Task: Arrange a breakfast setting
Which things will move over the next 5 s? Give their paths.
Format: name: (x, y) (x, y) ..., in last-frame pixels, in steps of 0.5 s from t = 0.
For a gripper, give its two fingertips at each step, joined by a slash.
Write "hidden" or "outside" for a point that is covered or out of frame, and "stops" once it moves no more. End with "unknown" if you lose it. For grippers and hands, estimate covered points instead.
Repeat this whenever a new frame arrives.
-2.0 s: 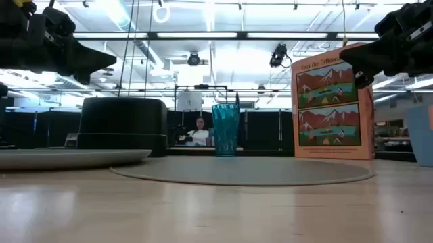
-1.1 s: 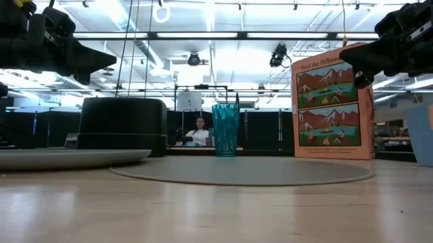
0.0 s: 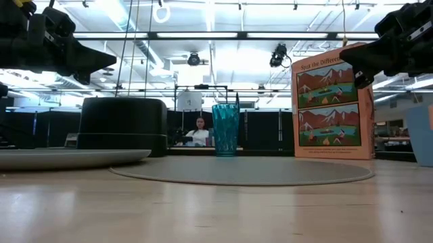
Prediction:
gray plate: (65, 159) (65, 159) (65, 159) (65, 159) (65, 159) (69, 158) (74, 158) (88, 151) (142, 120) (216, 111) (241, 143)
round gray placemat: (242, 170) (242, 170) (242, 170) (242, 170) (242, 170) (244, 170) (246, 170) (249, 170) (252, 171) stops
robot's left gripper: (117, 61)/(117, 60) (117, 46)/(116, 45) (101, 19)/(101, 18) (112, 34)/(112, 34) (99, 116)/(98, 116) (109, 141)/(109, 142) (107, 166)/(108, 171) (103, 156)/(103, 157) (120, 111)/(119, 111) (199, 118)/(198, 119) (229, 136)/(229, 136)

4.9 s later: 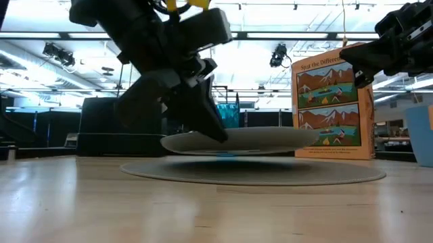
gray plate: (240, 140) (246, 152) (197, 136) (144, 124) (116, 134) (98, 172) stops
robot's left gripper: (225, 136)/(225, 137) (236, 156)/(236, 157) (197, 124)/(196, 124) outside outside outside outside outside outside outside outside

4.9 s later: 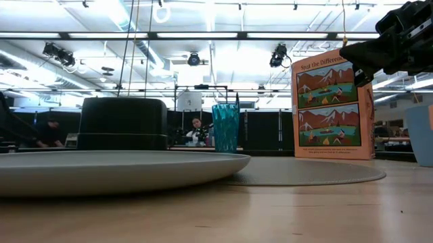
pale pink bowl: hidden hidden hidden hidden (206, 91) (250, 126) (246, 128) (242, 135) (241, 138) (241, 140) (241, 142)
robot's left gripper: outside outside outside outside (223, 86)/(223, 86) (230, 130)/(230, 130) (226, 131)/(225, 131) (222, 135)/(221, 136) (226, 133)/(221, 135) (210, 116)/(204, 117) (198, 13)/(192, 7)

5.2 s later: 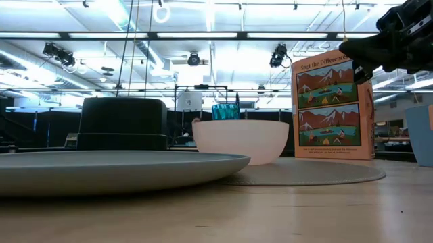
orange container: (432, 125) (432, 125) (432, 125) (432, 125) (432, 125) (431, 126) (430, 129) (428, 133) stops
robot's left gripper: outside (175, 28)/(167, 21) (181, 25)/(175, 18) (170, 14)/(161, 5) outside outside outside outside (181, 1)/outside (181, 4)/outside (180, 6)/outside
robot's right gripper: (340, 48)/(339, 49) (341, 36)/(340, 37) (338, 7)/(337, 8) outside outside outside outside outside outside outside outside

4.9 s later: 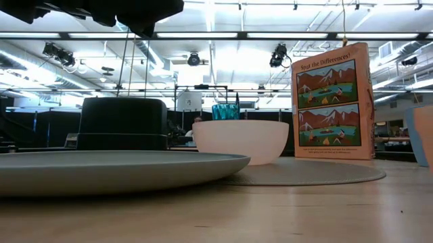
red and yellow apple: hidden hidden hidden (281, 36) (204, 90) (185, 132) (182, 129) (184, 138) stops
robot's left gripper: (180, 6)/outside outside outside outside outside outside stops
robot's right gripper: outside outside outside (266, 11)/(266, 11) (194, 65)/(194, 65) (178, 118)/(178, 118) (178, 104)/(178, 104) (182, 119)/(183, 119) (180, 119)/(182, 120) (181, 119)/(184, 120) (182, 94)/(188, 97)

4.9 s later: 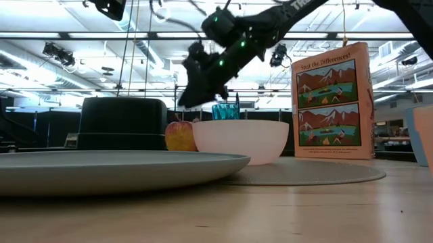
metal spoon: (231, 124) (231, 124) (231, 124) (231, 124) (231, 124) (231, 124) (231, 124) (228, 120) (228, 114) (236, 98) (286, 84)
robot's right gripper: (180, 103)/(186, 106) (215, 44)/(219, 50) (247, 41)/(255, 45) (232, 80)/(241, 80) (233, 96)/(242, 96) (232, 101)/(238, 101) (234, 100)/(235, 100) (228, 95)/(229, 95) (227, 86)/(228, 86) (226, 62)/(227, 62) (243, 12)/(243, 12)

